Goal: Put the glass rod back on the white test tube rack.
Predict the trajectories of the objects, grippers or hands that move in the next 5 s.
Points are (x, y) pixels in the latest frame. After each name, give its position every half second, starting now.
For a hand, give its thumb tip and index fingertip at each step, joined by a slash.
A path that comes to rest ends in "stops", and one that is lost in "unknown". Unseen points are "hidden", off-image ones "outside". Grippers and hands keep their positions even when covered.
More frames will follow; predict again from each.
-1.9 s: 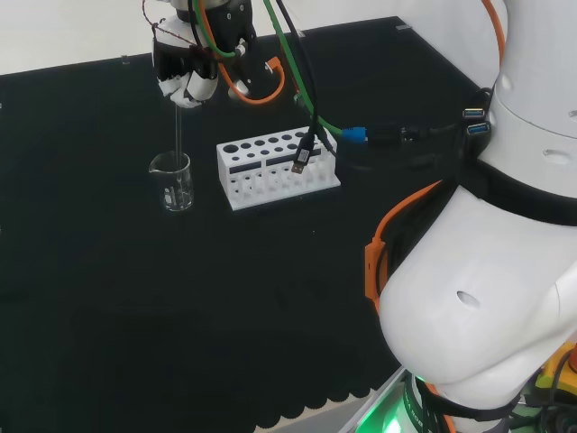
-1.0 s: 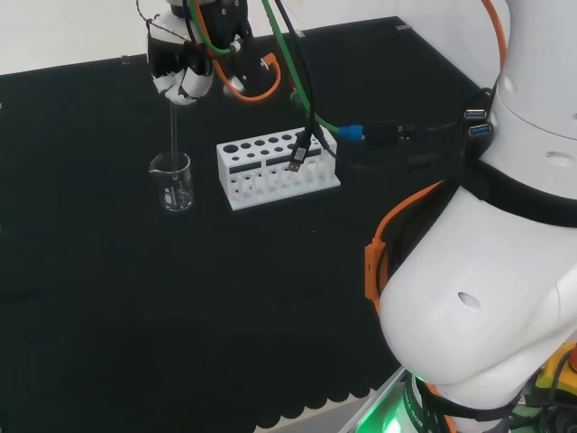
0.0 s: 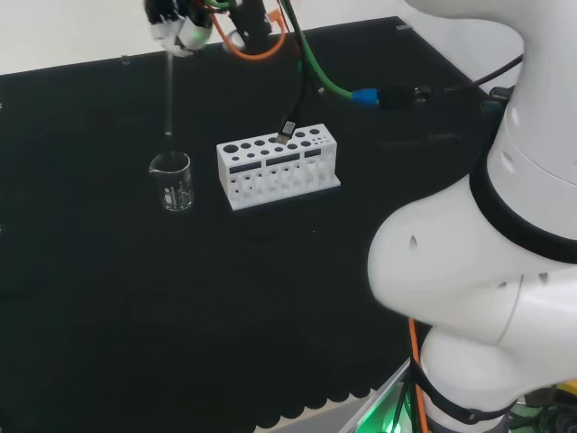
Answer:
glass rod: (170, 77) (187, 76) (205, 76) (224, 73) (250, 61) (271, 53) (289, 56) (298, 62) (297, 69) (296, 75) (292, 81)
five-fingered robot hand: (171, 48)/(163, 33) (189, 48)/(181, 34) (206, 48)/(199, 35) (226, 46)/(219, 32) (252, 33)/(246, 18) (275, 26)/(270, 11) (293, 29)/(288, 14) (301, 35)/(295, 20) (300, 41)/(295, 27) (299, 48)/(294, 34) (296, 54)/(289, 41)

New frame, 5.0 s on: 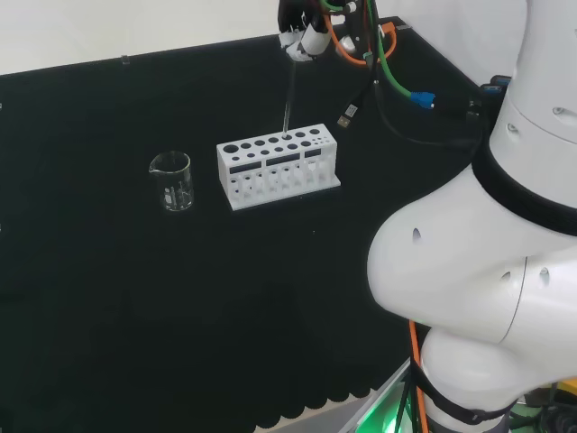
glass rod: (292, 81) (300, 84) (306, 88) (294, 93) (295, 96) (294, 100) (294, 103) (293, 104) (292, 104) (292, 107) (292, 113)
five-fingered robot hand: (296, 54)/(289, 41) (307, 57)/(301, 43) (315, 60)/(309, 46) (300, 65)/(295, 52) (301, 68)/(296, 56) (302, 73)/(296, 61) (302, 76)/(296, 64) (300, 76)/(295, 64) (299, 76)/(293, 64) (299, 74)/(293, 60) (302, 71)/(294, 51)

